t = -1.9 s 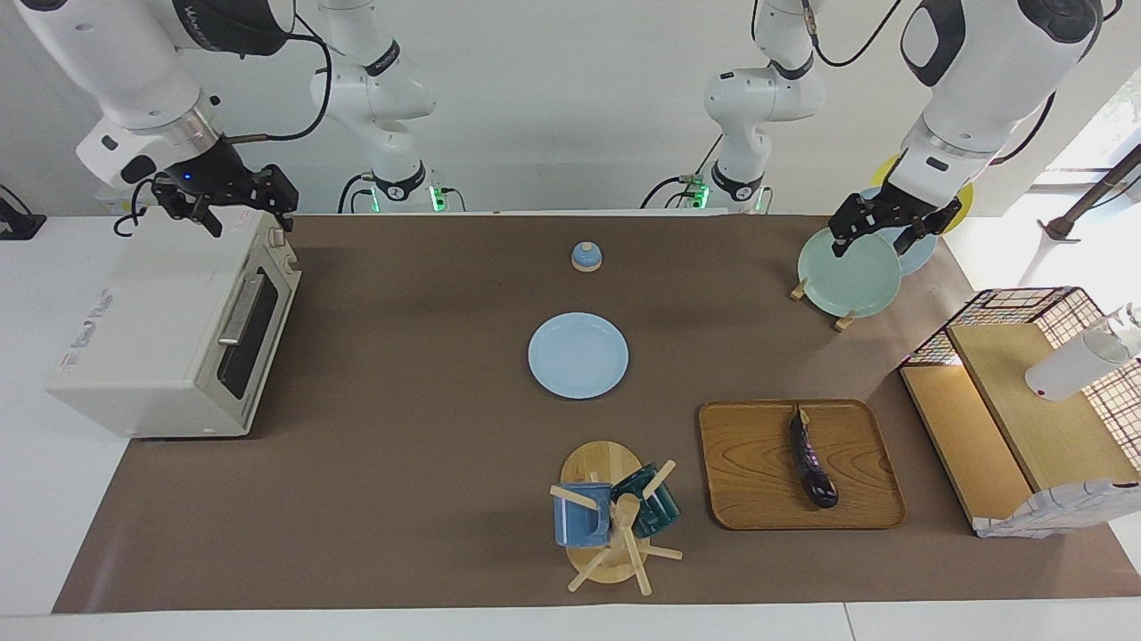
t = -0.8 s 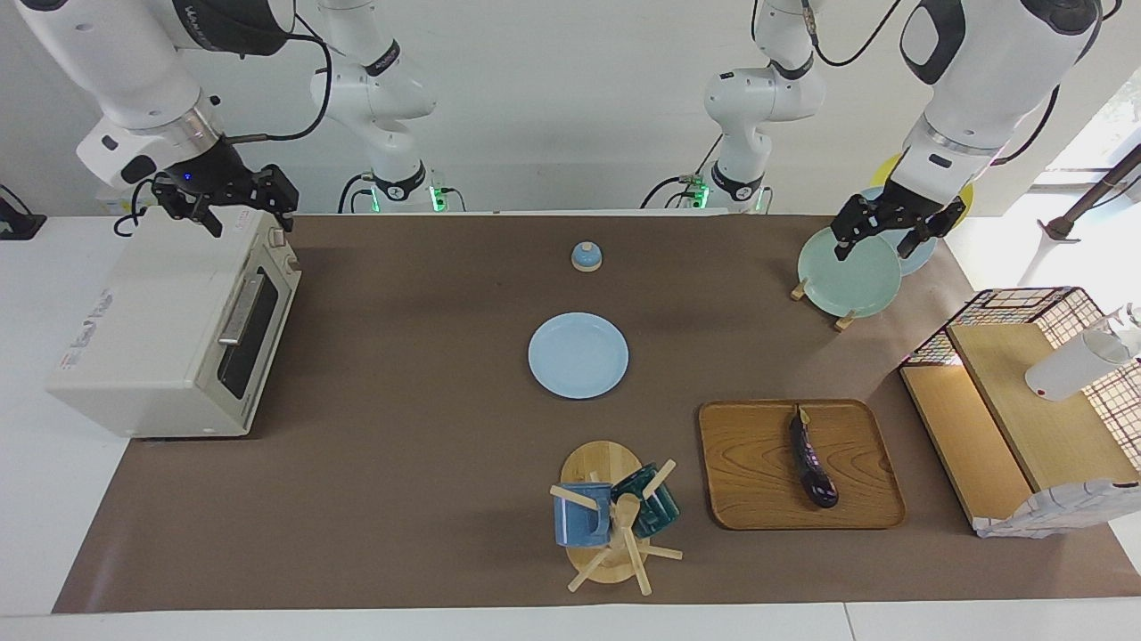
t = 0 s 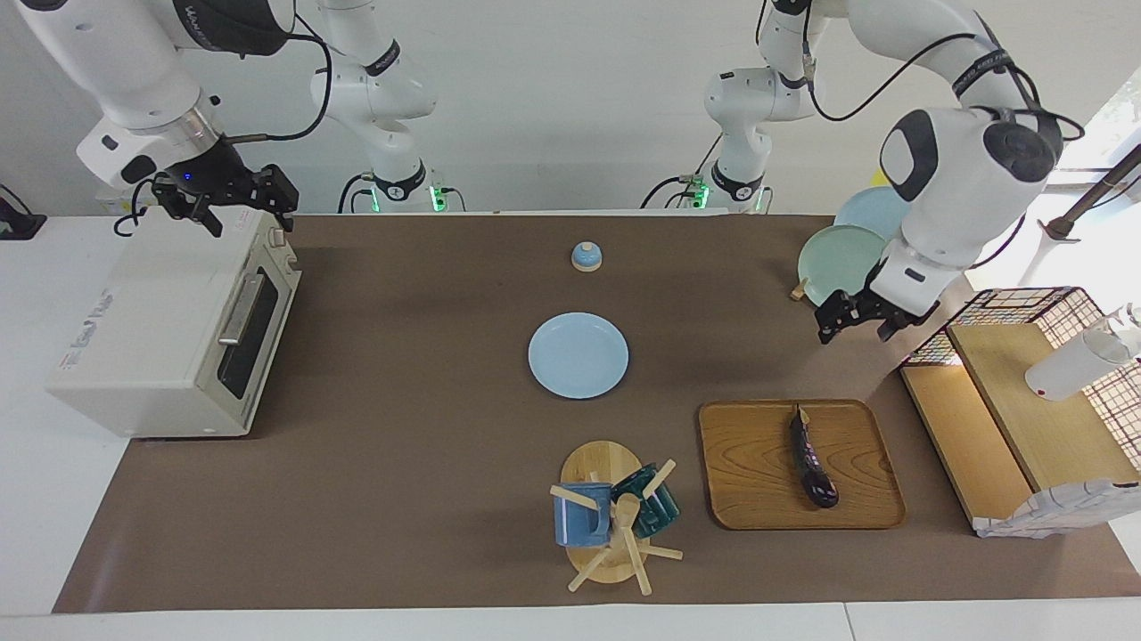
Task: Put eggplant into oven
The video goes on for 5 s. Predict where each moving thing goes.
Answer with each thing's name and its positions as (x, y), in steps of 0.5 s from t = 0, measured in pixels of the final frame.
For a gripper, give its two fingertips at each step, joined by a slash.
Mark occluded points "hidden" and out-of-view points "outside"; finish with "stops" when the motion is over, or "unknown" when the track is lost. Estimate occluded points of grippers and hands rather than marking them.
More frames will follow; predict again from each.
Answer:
purple eggplant: (813, 461) (813, 461) (813, 461) (813, 461) (813, 461) (815, 460) (759, 392) (627, 347) (583, 347) stops
oven door with glass window: (253, 333) (253, 333) (253, 333) (253, 333) (253, 333) (253, 333) (253, 333) (253, 333) (253, 333) (259, 336) (283, 347)
robot's left gripper: (828, 339)/(883, 336) (793, 422)/(843, 422) (787, 445)/(835, 447) (786, 446)/(831, 448) (789, 447)/(823, 450) (800, 446)/(815, 447) (747, 377)/(762, 377) (608, 334)/(622, 335) (572, 344)/(586, 345) (569, 346)/(585, 347) (594, 345)/(643, 347)
robot's right gripper: (220, 232)/(286, 227) (220, 232)/(286, 227) (220, 232)/(286, 227) (220, 232)/(286, 227) (220, 232)/(286, 227) (220, 234)/(286, 229) (259, 273)/(278, 271) (253, 292)/(254, 292) (244, 301)/(245, 301) (252, 304)/(253, 304) (320, 324)/(320, 324)

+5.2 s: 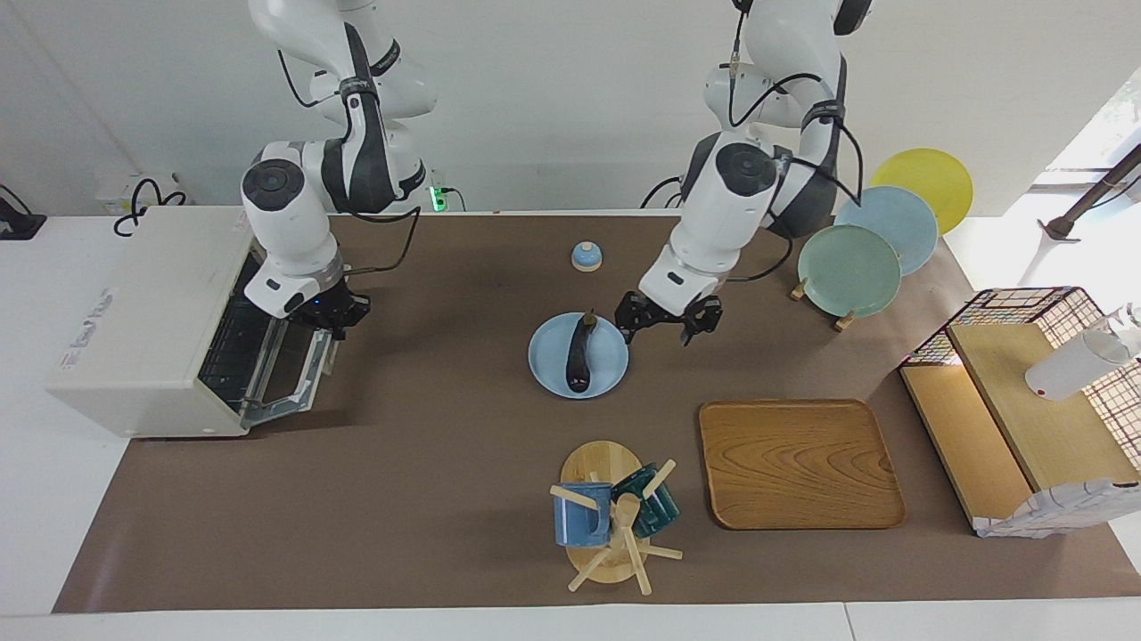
purple eggplant: (578, 354) (578, 354) (578, 354) (578, 354) (578, 354) (578, 354) (578, 354) (570, 350) (532, 339) (428, 335) (290, 319)
light blue plate: (578, 354) (578, 354) (578, 354) (578, 354) (578, 354) (578, 354) (578, 354) (574, 352) (549, 346) (449, 341) (315, 321)
robot's left gripper: (632, 343)/(684, 344) (759, 336)/(812, 336) (808, 323)/(865, 320) (823, 272)/(883, 270) (810, 268)/(868, 265) (819, 262)/(878, 260) stops
robot's right gripper: (339, 337)/(340, 337) (358, 354)/(358, 354) (384, 357)/(385, 357) (494, 335)/(501, 334) (625, 342)/(645, 341) (619, 351)/(635, 350) (614, 348)/(629, 347) (616, 348)/(625, 348) (605, 337)/(606, 337) (493, 335)/(495, 335) (360, 311)/(361, 311)

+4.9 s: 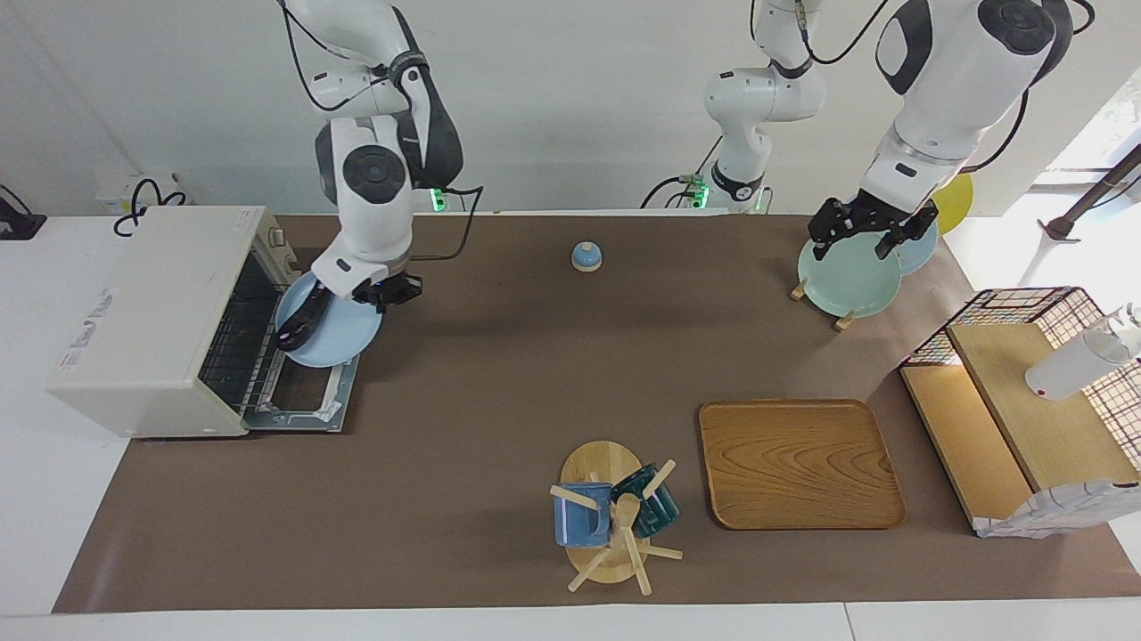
purple eggplant: (303, 317) (225, 332) hidden (244, 342) (249, 339) (253, 336) (252, 335) hidden hidden hidden hidden
light blue plate: (328, 319) (250, 330) (237, 336) (245, 337) (251, 337) (253, 336) (252, 335) (239, 334) (223, 333) (212, 333) (211, 333)
oven door with glass window: (310, 360) (310, 360) (310, 360) (310, 360) (310, 360) (310, 359) (309, 358) (288, 350) (265, 340) (255, 333) (253, 333)
robot's right gripper: (380, 311)/(381, 311) (296, 316)/(298, 316) (286, 327)/(288, 327) (278, 329)/(291, 328) (337, 337)/(338, 337) (363, 361)/(364, 361) (364, 363)/(364, 363) (335, 344)/(335, 344) (279, 316)/(280, 316) (246, 296)/(249, 295) (233, 260)/(280, 253)

